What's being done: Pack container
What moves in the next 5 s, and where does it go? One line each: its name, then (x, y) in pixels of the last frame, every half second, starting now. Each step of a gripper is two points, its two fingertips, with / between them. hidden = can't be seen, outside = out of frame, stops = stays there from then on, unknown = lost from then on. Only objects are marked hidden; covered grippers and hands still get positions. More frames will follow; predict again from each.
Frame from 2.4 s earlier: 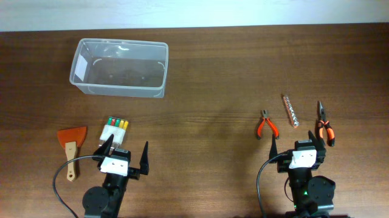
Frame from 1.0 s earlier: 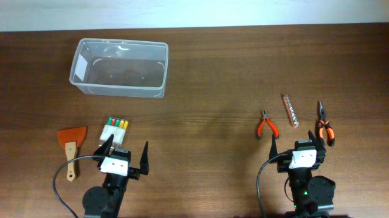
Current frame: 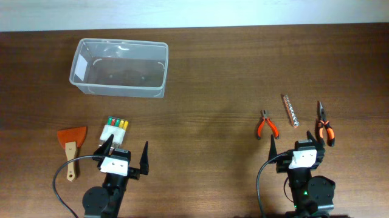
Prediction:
clear plastic bin: (120, 68) (120, 68) (120, 68) (120, 68) (120, 68) (120, 68) (119, 69) (126, 70) (139, 73) (149, 74) (150, 74)
robot's left gripper: (113, 135)/(146, 142) (109, 135)/(143, 140) (97, 117)/(132, 117) (107, 116)/(129, 116) (118, 96)/(118, 96) (142, 72)/(142, 72) (150, 79)/(150, 79) (162, 78)/(162, 78) (186, 81)/(186, 81) (188, 82)/(188, 82) (125, 69)/(132, 70)
robot's right gripper: (272, 136)/(306, 132) (267, 136)/(296, 133) (268, 123)/(300, 121) (256, 72)/(256, 72) (244, 68)/(244, 68) (247, 76)/(247, 76) (250, 78)/(250, 78) (251, 78)/(251, 78) (251, 79)/(252, 79) (253, 79)/(253, 79) (249, 75)/(249, 75)

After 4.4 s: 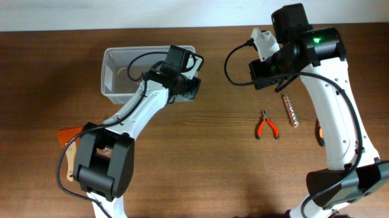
clear plastic bin: (149, 74) (150, 74) (150, 74) (150, 74) (150, 74) (167, 82) (184, 89) (192, 92) stops
robot's left gripper: (192, 84)/(192, 84) (139, 66)/(146, 67) (91, 84)/(100, 84) (91, 85)/(100, 85) (91, 85)/(100, 85) (91, 85)/(100, 85) (91, 85)/(100, 84) (91, 85)/(100, 84) (91, 85)/(100, 85) (101, 108)/(110, 108) (98, 136)/(132, 138)
robot's right gripper: (253, 79)/(253, 79) (255, 76)/(255, 76) (208, 68)/(208, 68) (186, 74)/(186, 74) (187, 88)/(187, 88) (207, 94)/(207, 94) (231, 103)/(231, 103) (235, 109)/(235, 108) (231, 72)/(246, 64) (293, 69)/(331, 66) (292, 121)/(329, 121)

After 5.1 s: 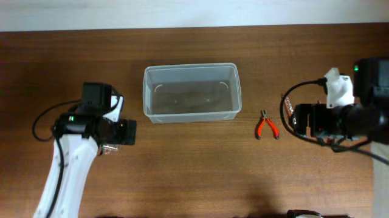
pack of colourful screwdrivers: (114, 134) (114, 134) (114, 134) (114, 134) (114, 134) (113, 133) (106, 116) (124, 72) (169, 85) (189, 95) (189, 100)
robot's left gripper: (98, 132)/(131, 134) (92, 141)/(122, 141) (94, 132)/(121, 138) (100, 136)/(126, 142) (104, 137)/(124, 141) (104, 137)/(123, 141) (97, 120)/(117, 122) (132, 57)/(149, 72) (184, 73)/(188, 92) (187, 85)/(190, 102) (187, 92)/(190, 109)

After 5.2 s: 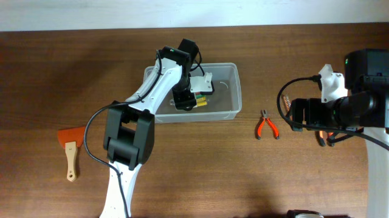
orange scraper with wooden handle: (72, 150) (72, 150) (72, 150) (72, 150) (72, 150) (72, 150) (72, 150) (72, 150) (72, 150) (72, 142) (73, 132)
robot's left gripper: (187, 92)/(190, 109) (186, 90)/(190, 112) (145, 61)/(165, 84) (66, 92)/(105, 98) (68, 161)/(104, 154) (51, 167)/(82, 152) (62, 171)/(91, 160) (63, 167)/(90, 159) (69, 164)/(84, 161) (75, 163)/(80, 162) (75, 163)/(79, 161)

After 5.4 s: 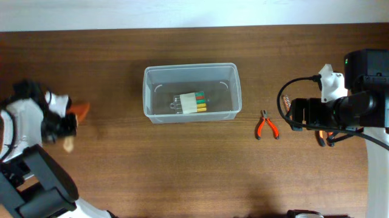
orange scraper with wooden handle: (73, 124) (112, 110) (152, 96) (191, 82) (187, 86) (184, 90) stops
robot's left gripper: (71, 137)/(76, 136) (121, 61)/(125, 64) (169, 72)/(171, 76) (178, 87)/(179, 91) (177, 88)/(181, 101) (163, 74)/(176, 97) (89, 73)/(123, 86) (76, 109)/(109, 109) (84, 134)/(117, 133) stops
robot's right gripper: (287, 118)/(322, 120) (287, 118)/(322, 120) (287, 118)/(322, 120) (287, 118)/(323, 120) (288, 118)/(323, 120) (288, 116)/(323, 118) (291, 121)/(327, 122) (305, 146)/(347, 148) (273, 117)/(305, 118) (249, 127)/(276, 129) (249, 126)/(275, 132)

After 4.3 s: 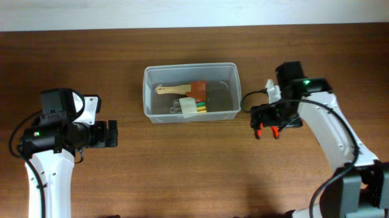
small red-handled cutting pliers: (267, 126) (267, 126) (267, 126) (268, 126) (270, 126) (270, 126) (271, 126) (272, 127) (277, 102) (229, 83) (215, 95)
robot's right gripper: (252, 125)/(280, 124) (249, 125)/(276, 131) (247, 127)/(273, 134) (247, 128)/(272, 135) (251, 128)/(275, 134) (256, 129)/(273, 134) (262, 132)/(268, 133) (265, 133)/(265, 133) (267, 107)/(268, 107) (227, 89)/(227, 88) (210, 105)/(211, 105)

